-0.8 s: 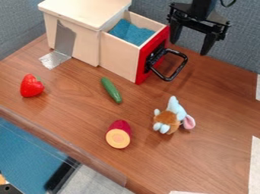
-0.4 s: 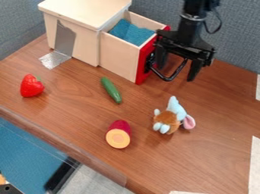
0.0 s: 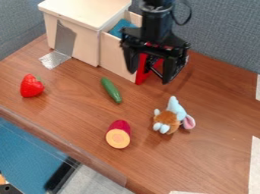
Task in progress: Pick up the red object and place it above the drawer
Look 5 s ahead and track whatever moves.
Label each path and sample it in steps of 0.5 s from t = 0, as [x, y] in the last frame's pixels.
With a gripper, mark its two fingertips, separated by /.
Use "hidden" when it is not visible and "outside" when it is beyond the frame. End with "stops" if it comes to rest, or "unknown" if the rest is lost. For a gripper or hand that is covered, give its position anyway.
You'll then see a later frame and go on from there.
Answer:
red toy sweet potato half: [118, 134] [118, 134] [118, 134] [111, 132] [110, 131] [109, 130] [109, 128] [110, 128] [111, 125] [113, 115] [115, 105]
black robot gripper: [132, 73]/[165, 84] [109, 96]/[143, 109] [95, 116]/[127, 131] [91, 133]/[121, 147] [90, 134]/[119, 149] [90, 132]/[119, 147] [92, 126]/[120, 145] [99, 116]/[119, 137] [103, 108]/[119, 130] [105, 104]/[122, 123] [107, 99]/[124, 116]

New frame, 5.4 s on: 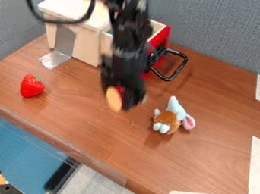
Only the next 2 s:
red toy sweet potato half: [117, 98] [125, 42] [114, 0] [100, 0] [85, 0]
black robot gripper: [108, 95]/[126, 110] [113, 42]/[134, 52] [103, 0]/[125, 5] [89, 0]/[110, 5] [74, 0]/[95, 5]

